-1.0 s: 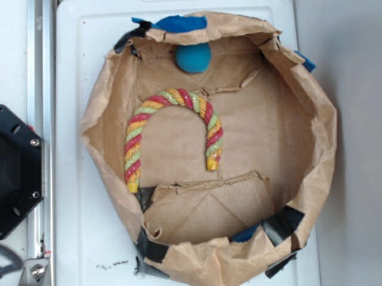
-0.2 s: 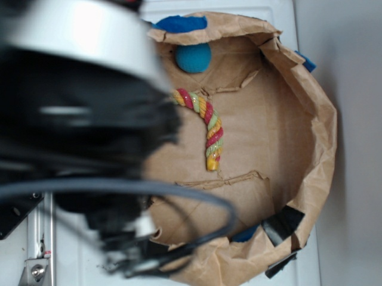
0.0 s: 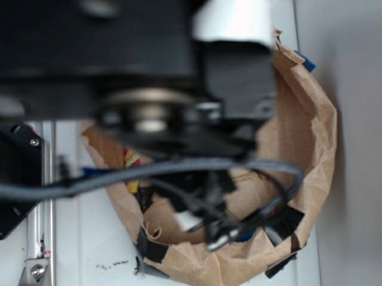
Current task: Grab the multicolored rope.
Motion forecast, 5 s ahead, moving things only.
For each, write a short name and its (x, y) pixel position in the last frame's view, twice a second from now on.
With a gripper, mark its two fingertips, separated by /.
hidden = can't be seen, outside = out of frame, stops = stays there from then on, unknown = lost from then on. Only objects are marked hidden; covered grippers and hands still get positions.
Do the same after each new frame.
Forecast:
multicolored rope: (171, 132) (171, 132) (171, 132) (171, 132) (171, 132) (171, 132) (171, 132) (172, 132) (178, 130) (187, 130) (186, 123)
robot's right gripper: (139, 133)/(174, 214) (159, 139)/(218, 198) (163, 142)/(220, 193) (169, 143)/(221, 178) (172, 143)/(223, 177) (173, 144)/(225, 177) (193, 143)/(243, 169) (199, 140)/(244, 165) (211, 144)/(248, 164) (225, 152)/(245, 164) (215, 151)/(234, 168)

